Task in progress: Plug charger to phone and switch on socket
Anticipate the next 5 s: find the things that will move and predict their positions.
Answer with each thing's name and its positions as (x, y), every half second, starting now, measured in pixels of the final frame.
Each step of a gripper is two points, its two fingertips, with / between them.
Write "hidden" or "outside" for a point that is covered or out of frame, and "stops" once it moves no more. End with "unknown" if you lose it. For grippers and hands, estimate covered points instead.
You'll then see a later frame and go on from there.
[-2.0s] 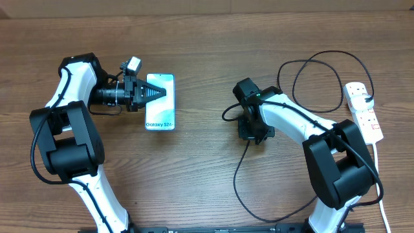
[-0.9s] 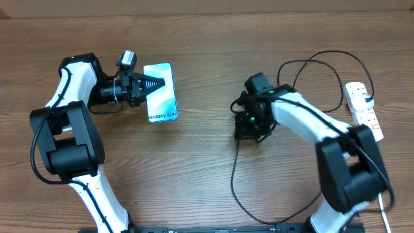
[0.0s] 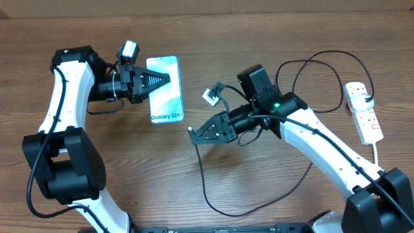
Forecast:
Galaxy smartphone: (165, 89) (166, 89) (165, 86) (164, 84) (164, 83) (164, 81) (165, 79) (165, 77) (168, 77) stops
black charging cable: (285, 122) (281, 119) (278, 118) (276, 117) stops
robot's left gripper: (170, 79)/(170, 79) (171, 79)/(171, 79) (170, 75)/(170, 75) (170, 75)/(170, 74) (170, 73)/(170, 73) (169, 72)/(169, 72) (169, 68)/(169, 67) (170, 68)/(170, 68) (174, 69)/(174, 69) stops
robot's right gripper: (193, 139)/(193, 139) (184, 134)/(184, 134) (177, 134)/(177, 134) (172, 126)/(172, 126) (172, 124)/(172, 124) (173, 124)/(173, 124) (172, 124)/(172, 124) (172, 123)/(172, 123) stops

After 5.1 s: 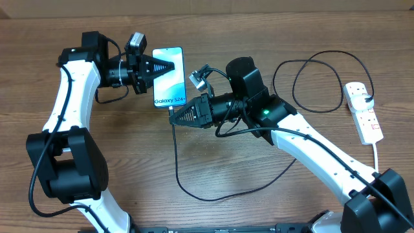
Galaxy smartphone: (169, 77) (169, 77) (168, 77) (168, 76) (168, 76) (170, 76) (172, 76) (175, 78) (180, 81) (186, 85) (191, 89)
robot's left gripper: (175, 69)/(175, 69) (175, 69)/(175, 69) (175, 69)/(175, 69) (173, 68)/(173, 68) (172, 68)/(172, 68) (176, 70)/(176, 70) (180, 72)/(180, 72) (180, 69)/(180, 69) (180, 71)/(180, 71) (190, 78)/(190, 78) (197, 79)/(197, 79)
robot's right gripper: (173, 120)/(173, 120) (173, 119)/(173, 119) (173, 118)/(173, 118) (170, 113)/(170, 113) (168, 103)/(173, 106) (173, 115)/(186, 119) (167, 118)/(174, 119) (169, 115)/(169, 115) (173, 100)/(182, 103) (187, 92)/(193, 95) (193, 96)/(194, 96)

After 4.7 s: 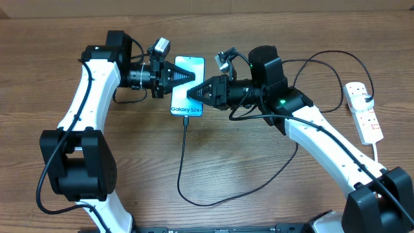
Galaxy smartphone: (188, 86) (194, 92) (200, 97) (217, 103) (217, 110) (214, 112) (212, 115) stops
black charging cable: (277, 117) (278, 119) (280, 121) (285, 124) stops
robot's left gripper: (195, 80)/(195, 80) (197, 83)/(198, 80) (181, 95)/(199, 82) (154, 99)/(180, 90) (149, 99)/(176, 91) stops
robot's right gripper: (189, 94)/(193, 96) (193, 97)/(194, 97) (204, 106)/(204, 106) (218, 112)/(218, 112) (219, 117)/(219, 117) (213, 119)/(214, 119) (215, 123)/(222, 125) (218, 121)/(227, 123) (228, 105)/(249, 108) (296, 98)/(326, 116) (374, 106)/(397, 135)

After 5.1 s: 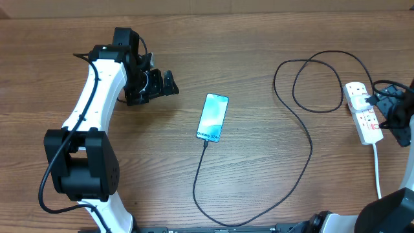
robot's right gripper: (377, 105)/(399, 134) (400, 109)/(400, 109) (395, 117)/(396, 118) (382, 103)/(406, 122) (390, 106)/outside (380, 111)/(403, 133) (376, 110)/(399, 132) (374, 110)/(396, 133) (374, 112)/(395, 133) stops

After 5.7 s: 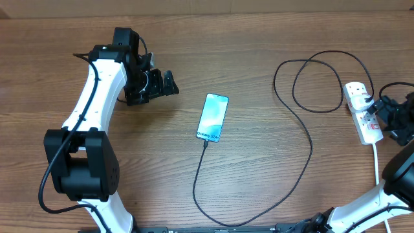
robot's left gripper: (148, 99)/(175, 91) (148, 99)/(175, 91) (148, 99)/(175, 91) (148, 99)/(175, 91) (148, 99)/(175, 91) (147, 95)/(175, 87) (123, 82)/(163, 83) (127, 80)/(165, 79) (131, 76)/(167, 74) (127, 31)/(166, 33) outside
robot's right gripper: (369, 114)/(392, 136) (369, 118)/(393, 140) (361, 109)/(382, 132) stops

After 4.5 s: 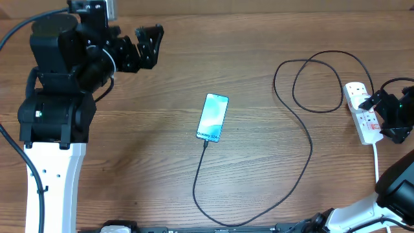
robot's left gripper: (127, 31)/(166, 33) outside (103, 29)/(159, 56) (97, 86)/(153, 117) (117, 120)/(159, 140) (116, 135)/(159, 156) (130, 129)/(165, 145) (137, 132)/(169, 145) (140, 136)/(170, 147) stops

